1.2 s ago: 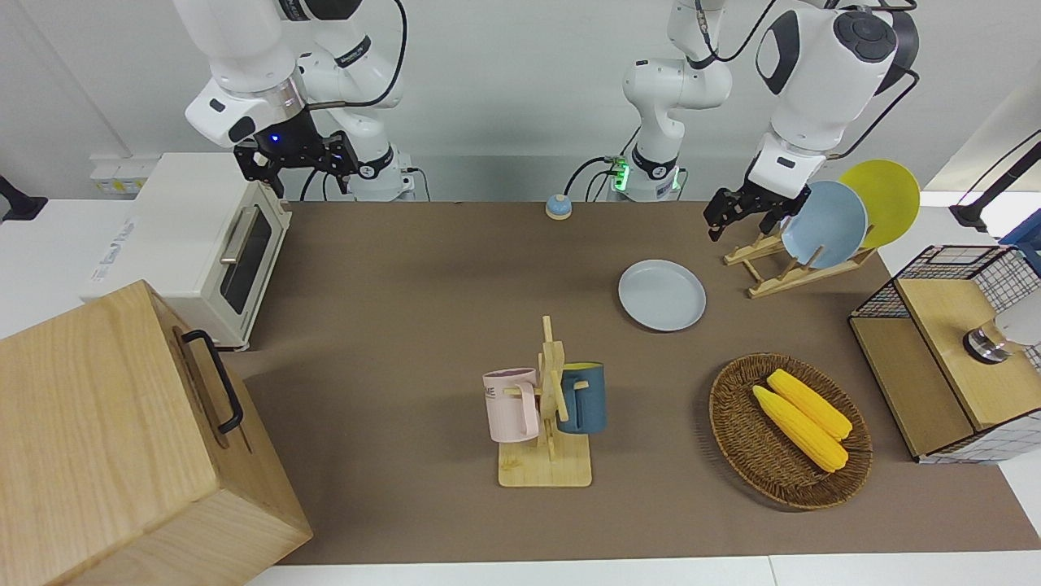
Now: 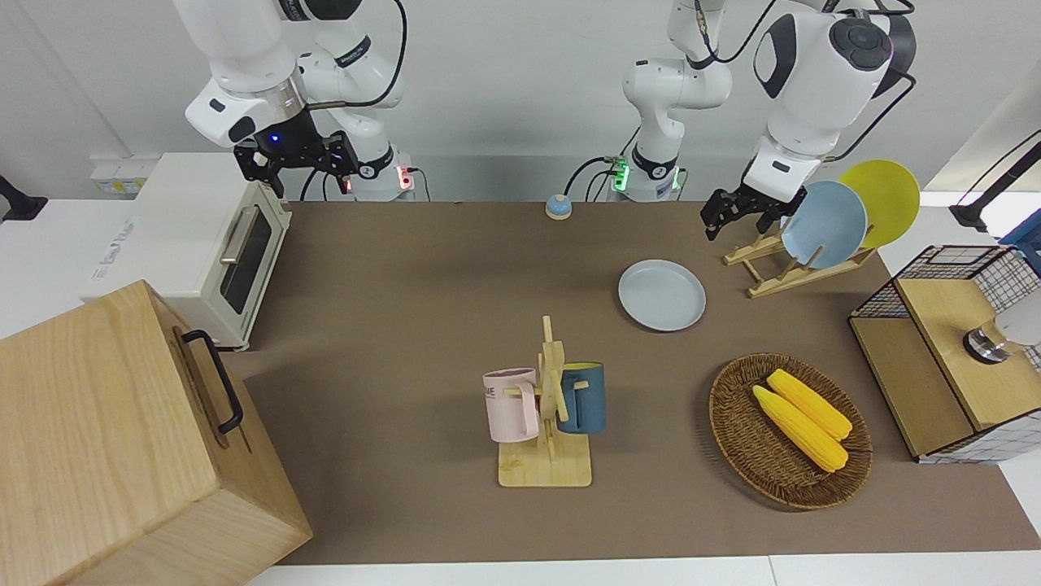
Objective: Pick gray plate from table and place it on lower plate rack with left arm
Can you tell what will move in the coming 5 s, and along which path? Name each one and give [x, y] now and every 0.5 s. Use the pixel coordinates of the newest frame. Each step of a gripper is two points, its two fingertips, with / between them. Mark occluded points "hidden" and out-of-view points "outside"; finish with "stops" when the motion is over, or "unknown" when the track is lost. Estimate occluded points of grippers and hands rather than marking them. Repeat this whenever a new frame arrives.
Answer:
gray plate: [662, 295] [662, 295] [662, 295] [662, 295] [662, 295] [661, 296] [662, 297] [672, 285] [681, 268] [690, 249] [713, 236]
right gripper: [711, 238]/[761, 231] [705, 255]/[751, 248] [699, 272]/[742, 265] [684, 281]/[722, 274] [686, 286]/[705, 283] [690, 286]/[699, 286] [694, 286]/[700, 286] [707, 271]/[714, 273] [719, 251]/[725, 254] [730, 230]/[734, 235] [754, 214]/[759, 219]

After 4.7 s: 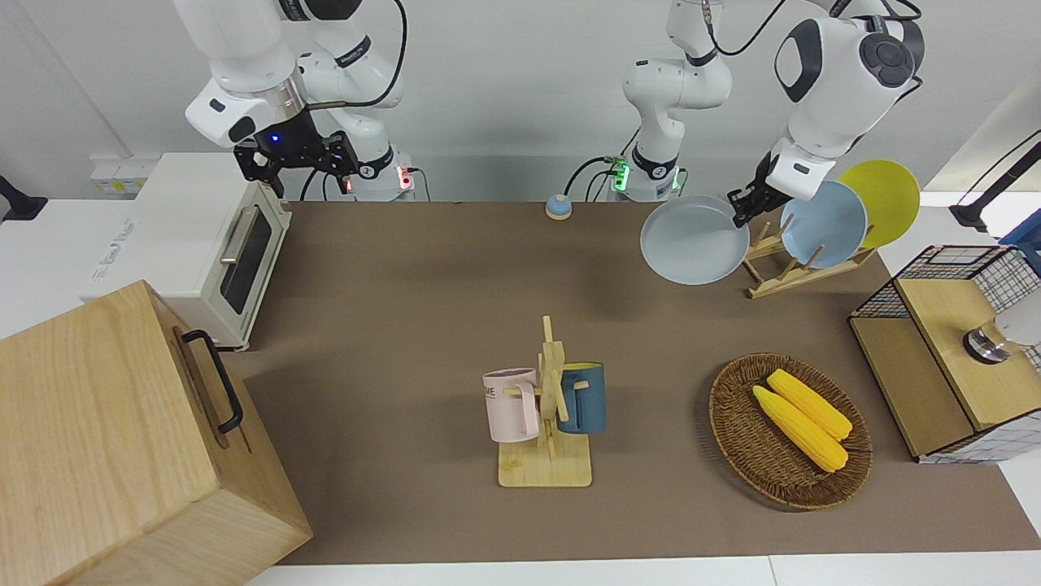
gray plate: [695, 239] [730, 233] [776, 218] [831, 207] [823, 213] [803, 232] [791, 244] [780, 246] stops
right gripper: [735, 220]/[740, 225] [770, 209]/[775, 214] [811, 188]/[816, 193] [862, 175]/[866, 179] [854, 181]/[859, 186] [828, 199]/[832, 203] [810, 211]/[815, 215] [796, 217]/[803, 221] [783, 220]/[799, 222] [771, 221]/[803, 216] [759, 223]/[807, 211]

